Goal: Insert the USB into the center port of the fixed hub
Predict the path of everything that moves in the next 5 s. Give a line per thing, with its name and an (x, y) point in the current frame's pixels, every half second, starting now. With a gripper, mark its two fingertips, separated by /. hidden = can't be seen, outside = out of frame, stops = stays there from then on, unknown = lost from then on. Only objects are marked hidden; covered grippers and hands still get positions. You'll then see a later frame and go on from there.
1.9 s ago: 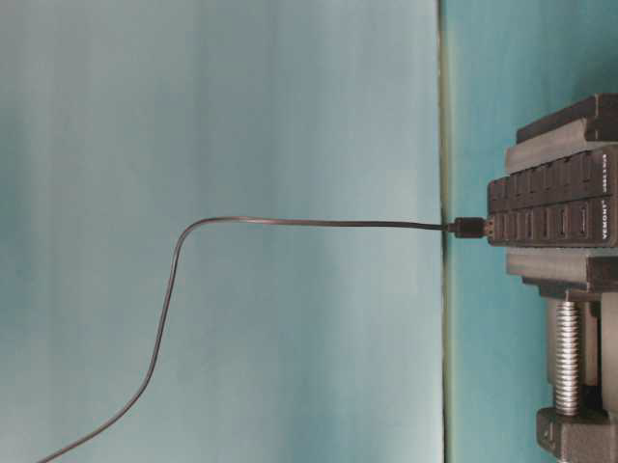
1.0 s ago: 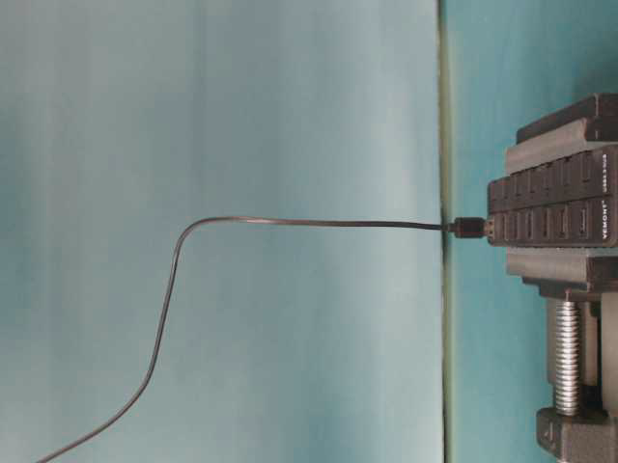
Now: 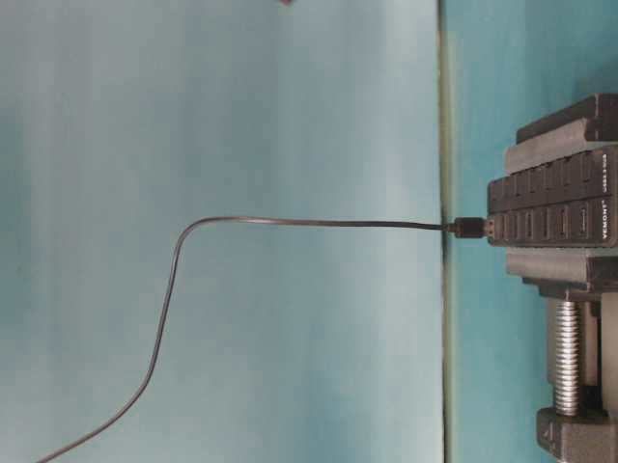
black robot gripper: (287, 2)/(285, 0) (344, 65)/(340, 65) (370, 109)/(366, 109) (401, 146)/(397, 146) (422, 167)/(412, 167) (437, 181)/(416, 179) (451, 194)/(420, 190) (462, 212)/(427, 206) (470, 232)/(434, 223) (471, 233)/(441, 227) (474, 231)/(454, 229)

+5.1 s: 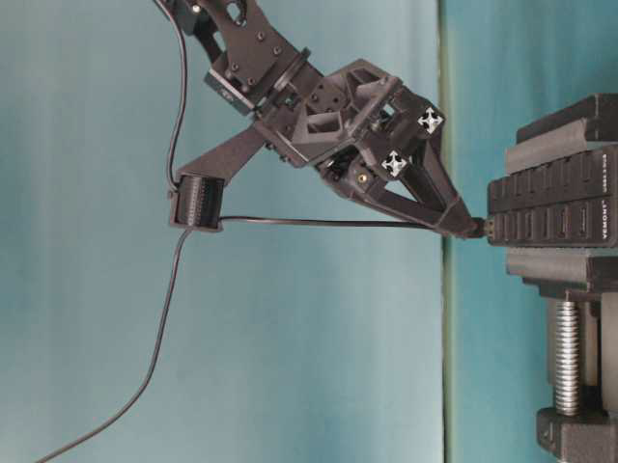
black USB plug with cable: (470, 228) (470, 229) (453, 231) (436, 233) (441, 236) (473, 231) (497, 225) (505, 226) (508, 227) stops
black robot gripper: (475, 231)/(457, 230) (465, 232)/(458, 231) (444, 236)/(437, 234) (422, 239)/(417, 237) (425, 243)/(419, 239) (457, 238)/(450, 235) (482, 232)/(475, 230) (492, 232)/(485, 230) (498, 234)/(490, 232) (501, 235)/(493, 232) (504, 234)/(497, 231)

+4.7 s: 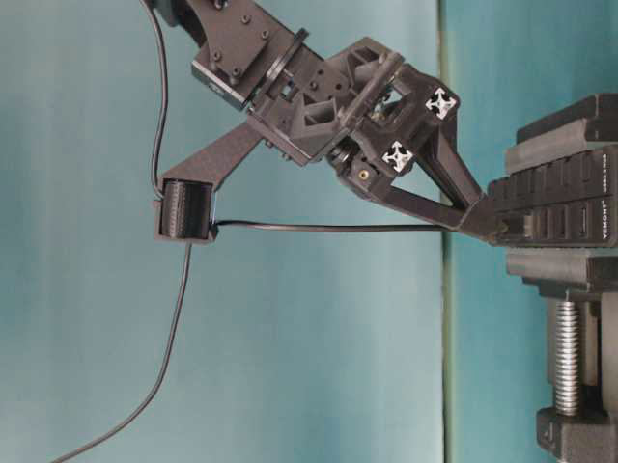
black robot gripper: (502, 234)/(494, 231) (506, 234)/(498, 231) (510, 234)/(502, 232) (511, 235)/(503, 232) (524, 228)/(500, 224) (535, 224)/(499, 219) (507, 203)/(473, 200) (463, 170)/(433, 171) (419, 136)/(393, 142) (377, 97)/(357, 104) (338, 54)/(325, 59)

